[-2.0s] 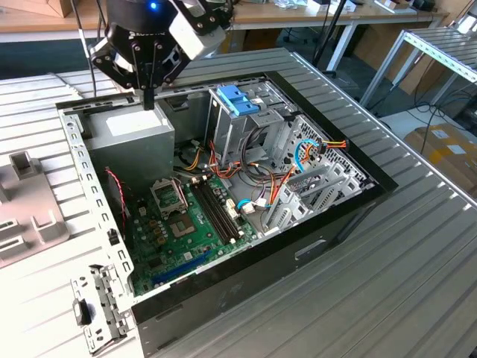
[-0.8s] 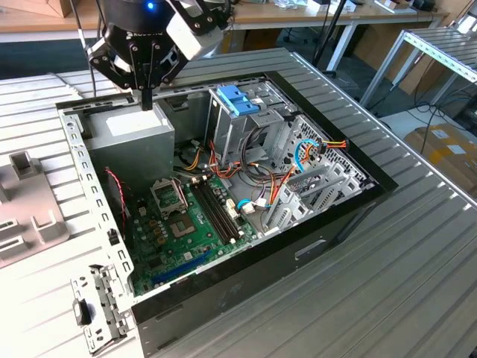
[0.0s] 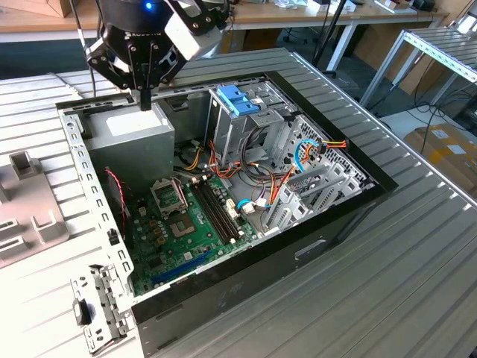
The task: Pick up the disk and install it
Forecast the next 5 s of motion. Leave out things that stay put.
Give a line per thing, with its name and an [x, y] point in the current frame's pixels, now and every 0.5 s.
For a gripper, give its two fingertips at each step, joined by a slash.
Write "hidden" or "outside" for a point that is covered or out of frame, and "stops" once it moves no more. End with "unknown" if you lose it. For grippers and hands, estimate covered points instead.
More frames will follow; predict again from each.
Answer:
gripper: [148, 109]/[148, 109] [147, 109]/[147, 109] [146, 109]/[146, 109] [145, 109]/[144, 109] [144, 109]/[143, 110] [143, 110]/[142, 110] [142, 110]/[141, 110] [141, 110]/[140, 110] stops

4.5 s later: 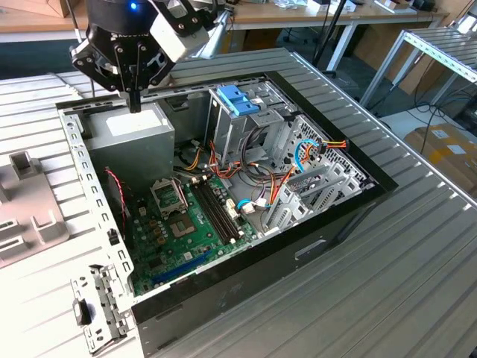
gripper: [139, 111]/[138, 111] [137, 111]/[137, 111] [136, 111]/[136, 111] [135, 111]/[134, 111] [133, 112]/[133, 112] [132, 112]/[131, 112] [130, 112]/[129, 112] [126, 113]/[126, 113] [125, 114]/[124, 114] [122, 114]/[122, 114] [120, 115]/[119, 115]

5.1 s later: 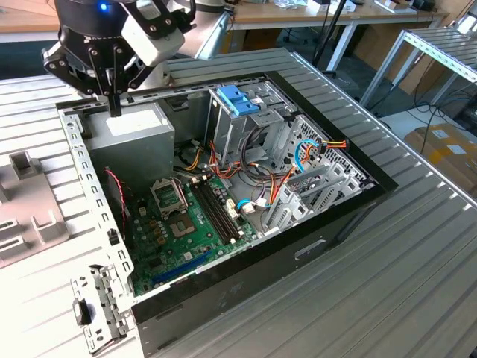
gripper: [119, 115]/[119, 115] [116, 116]/[115, 116] [113, 116]/[113, 116] [112, 116]/[111, 116] [110, 117]/[109, 117] [107, 117]/[107, 117] [104, 118]/[104, 118] [101, 119]/[100, 119] [98, 119]/[98, 119] [95, 120]/[95, 120] [93, 121]/[93, 121]

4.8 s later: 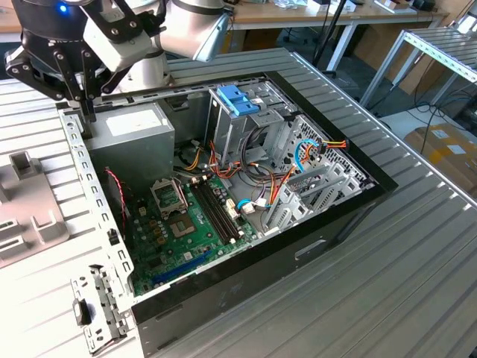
gripper: [94, 120]/[93, 120] [92, 121]/[92, 121] [90, 121]/[89, 121] [87, 122]/[87, 122] [84, 122]/[84, 122] [80, 123]/[80, 123] [77, 124]/[76, 124] [74, 125]/[73, 125] [71, 125]/[71, 125] [68, 126]/[68, 126] [65, 127]/[64, 127]

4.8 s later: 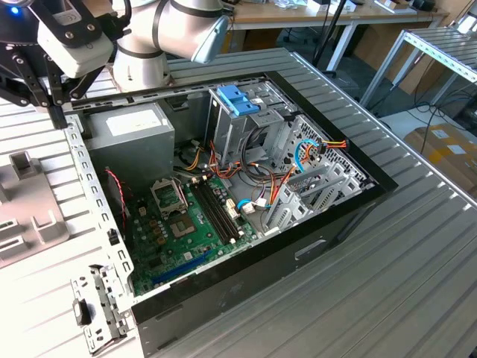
gripper: [66, 127]/[65, 127] [63, 127]/[63, 127] [61, 128]/[61, 128] [59, 128]/[58, 128] [56, 129]/[55, 129] [52, 130]/[52, 130] [48, 131]/[48, 131] [45, 131]/[44, 131] [41, 132]/[41, 132] [38, 133]/[37, 133] [33, 134]/[33, 134]

